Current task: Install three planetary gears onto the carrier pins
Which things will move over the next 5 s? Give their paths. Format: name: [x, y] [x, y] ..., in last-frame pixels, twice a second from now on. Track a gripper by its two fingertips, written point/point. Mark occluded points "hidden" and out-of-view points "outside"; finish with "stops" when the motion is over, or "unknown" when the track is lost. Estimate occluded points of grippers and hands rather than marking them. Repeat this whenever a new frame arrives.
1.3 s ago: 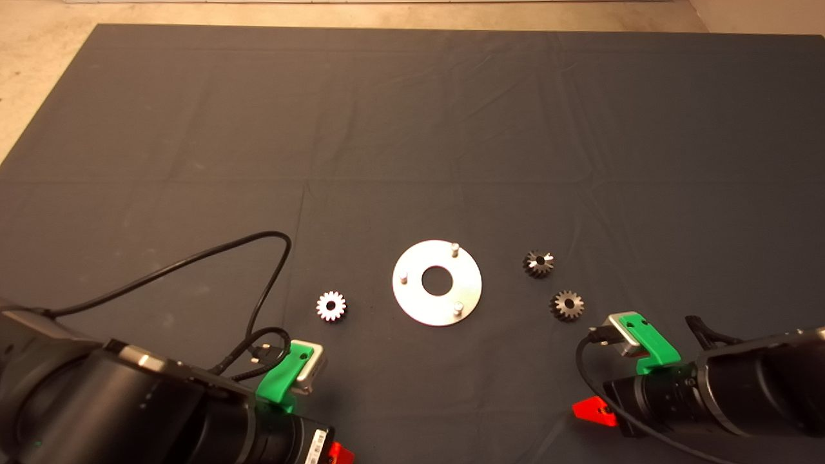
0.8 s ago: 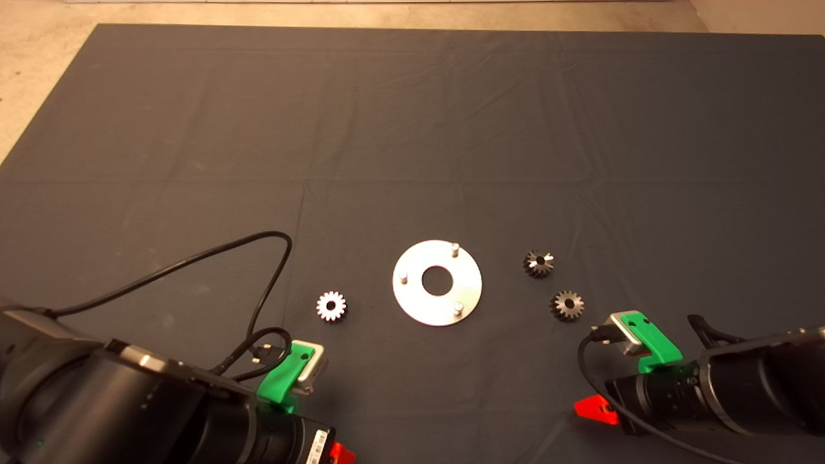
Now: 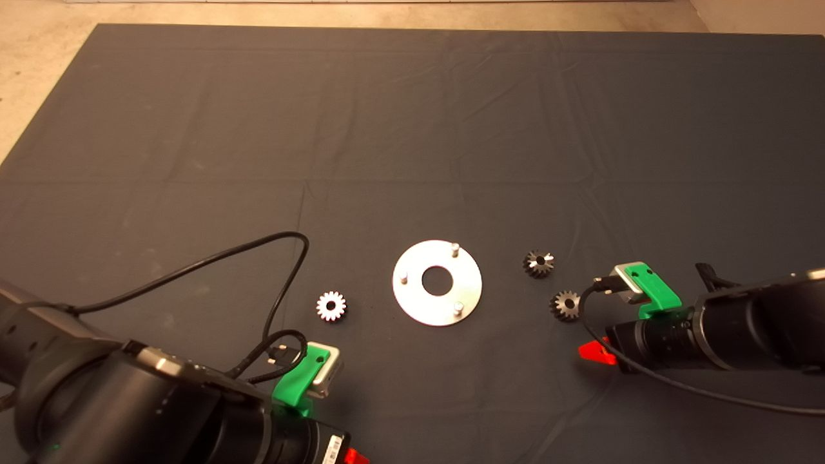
robot's left gripper: [298, 444]/[357, 463] [315, 449]/outside [322, 450]/outside [323, 449]/outside [323, 448]/outside [322, 448]/outside [322, 446]/outside stops
robot's right gripper: [586, 352]/[633, 343] [587, 323]/[634, 316] [571, 312]/[617, 305] [554, 311]/[599, 302] [546, 304]/[590, 296] [542, 305]/[584, 299] [544, 318]/[581, 312] [546, 319]/[579, 313] [547, 314]/[579, 309] [552, 299]/[579, 294] [553, 298]/[579, 293]

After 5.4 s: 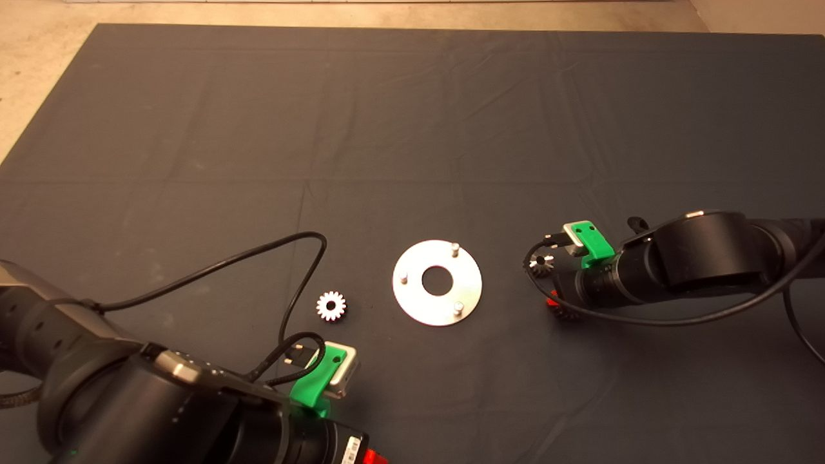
steel planetary gear: [567, 305] [567, 305] [567, 305] [567, 305] hidden hidden hidden hidden hidden [472, 310] [470, 302]
robot's left gripper: [317, 443]/outside [316, 443]/outside [315, 443]/[374, 463] [313, 442]/[372, 462] [307, 441]/[366, 459] [302, 440]/[361, 456] stops
robot's right gripper: [553, 298]/[579, 293] [552, 300]/[579, 295] [551, 301]/[578, 296] [551, 301]/[578, 296] [551, 306]/[577, 301] [554, 308]/[576, 304] [553, 312]/[574, 308] [551, 310]/[571, 305] [526, 303]/[546, 296] [470, 318]/[490, 308] [462, 303]/[482, 293]

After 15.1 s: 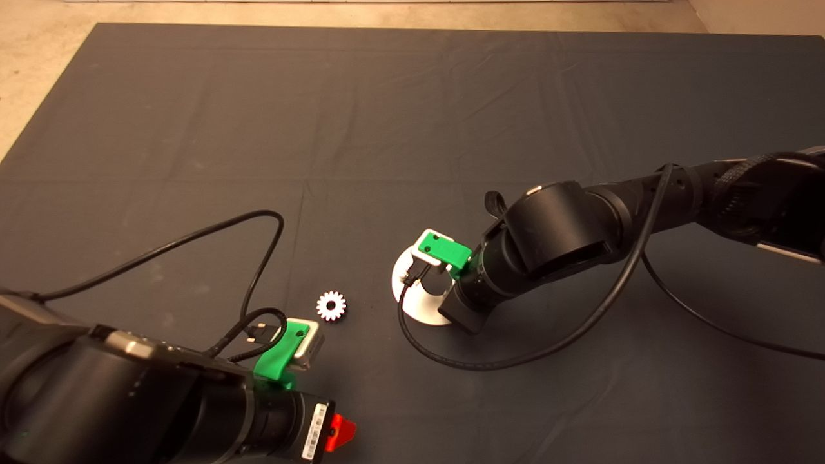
robot's right gripper: [448, 309]/[460, 291] [449, 309]/[460, 291] [450, 310]/[460, 291] [455, 312]/[464, 293] [455, 312]/[465, 293] [456, 312]/[465, 293] [456, 312]/[467, 292] [463, 314]/[477, 288] [464, 310]/[479, 286] [466, 315]/[484, 291] [520, 290]/[539, 270]

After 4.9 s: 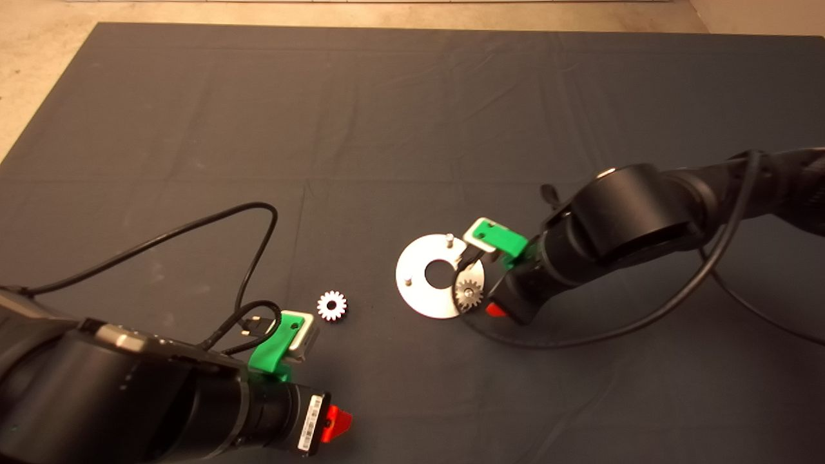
robot's right gripper: [497, 306]/[515, 284] [536, 271]/[557, 254] [540, 259]/[561, 244] [534, 262]/[558, 245] [527, 264]/[556, 244] [526, 271]/[554, 250] [525, 278]/[552, 258] [529, 276]/[552, 260] [533, 278]/[551, 265] stops

